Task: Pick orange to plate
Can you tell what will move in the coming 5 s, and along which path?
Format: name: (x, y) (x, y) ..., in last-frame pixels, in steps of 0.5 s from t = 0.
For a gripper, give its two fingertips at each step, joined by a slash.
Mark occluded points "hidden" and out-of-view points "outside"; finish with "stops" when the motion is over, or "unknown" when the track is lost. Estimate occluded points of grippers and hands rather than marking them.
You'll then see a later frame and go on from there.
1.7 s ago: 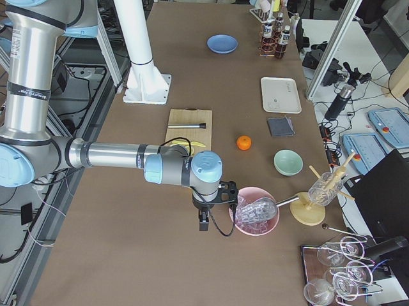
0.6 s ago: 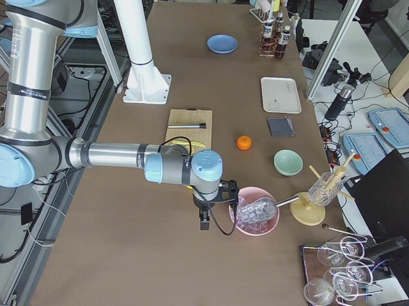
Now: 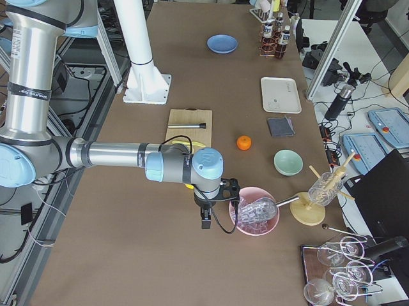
blue plate: (222, 44) (222, 44) (222, 44) (222, 44) (222, 44) (222, 44) (222, 44) (222, 44) (223, 44) (227, 49) (231, 54)
robot's left gripper: outside outside outside outside/(227, 3) (226, 15)/(224, 18) (224, 29)/(223, 33) (226, 34)/(225, 37) (225, 36)/(224, 39) (224, 38)/(224, 40) (223, 39)/(223, 39) (228, 44)/(228, 44)
robot's right gripper: (205, 201)/(205, 224) (208, 200)/(210, 222) (222, 190)/(227, 212) (222, 166)/(227, 187) (226, 165)/(229, 185) (232, 154)/(234, 172) stops

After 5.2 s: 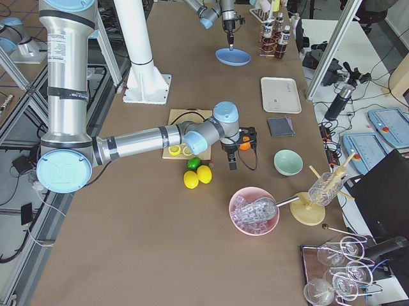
orange: (243, 143) (243, 143) (243, 143) (243, 143) (243, 143) (243, 143) (243, 143) (243, 143) (244, 138) (244, 133) (244, 127)
blue plate: (233, 57) (229, 75) (226, 85) (224, 88) stops
robot's left gripper: (229, 53)/(229, 53) (226, 70)/(226, 71) (221, 78)/(221, 79) (221, 78)/(221, 79) (229, 58)/(230, 62) (238, 23)/(238, 27) outside/(236, 2) outside stops
robot's right gripper: (232, 151)/(234, 168) (232, 151)/(234, 168) (231, 151)/(233, 169) (233, 148)/(235, 165) (242, 138)/(244, 153) (247, 128)/(248, 142) (250, 123)/(251, 137) (248, 129)/(250, 143) (245, 136)/(247, 148) (243, 137)/(245, 149) (244, 122)/(246, 132)

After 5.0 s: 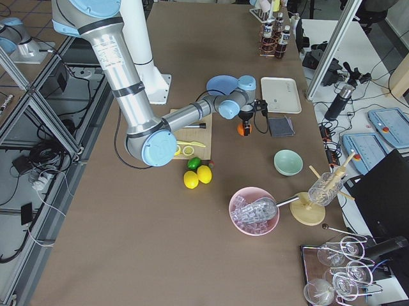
orange: (244, 129) (238, 109) (231, 90) (227, 86) stops
robot's right gripper: (244, 125)/(246, 135) (240, 92)/(238, 101) (233, 82)/(230, 89) (228, 84)/(225, 91) (226, 85)/(224, 92) (227, 80)/(224, 89) (237, 78)/(235, 88) (252, 98)/(254, 110) (256, 144)/(263, 159) (239, 189)/(248, 210) (218, 205)/(222, 228)

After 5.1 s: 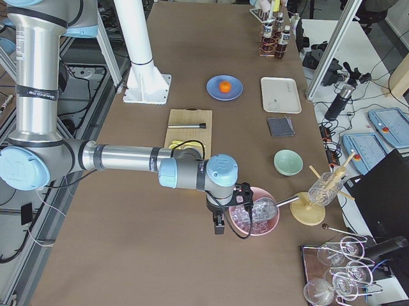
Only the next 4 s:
robot's right gripper: (216, 206)/(218, 229) (213, 204)/(212, 227) (212, 203)/(212, 226) (212, 201)/(212, 225) (207, 201)/(207, 225) stops

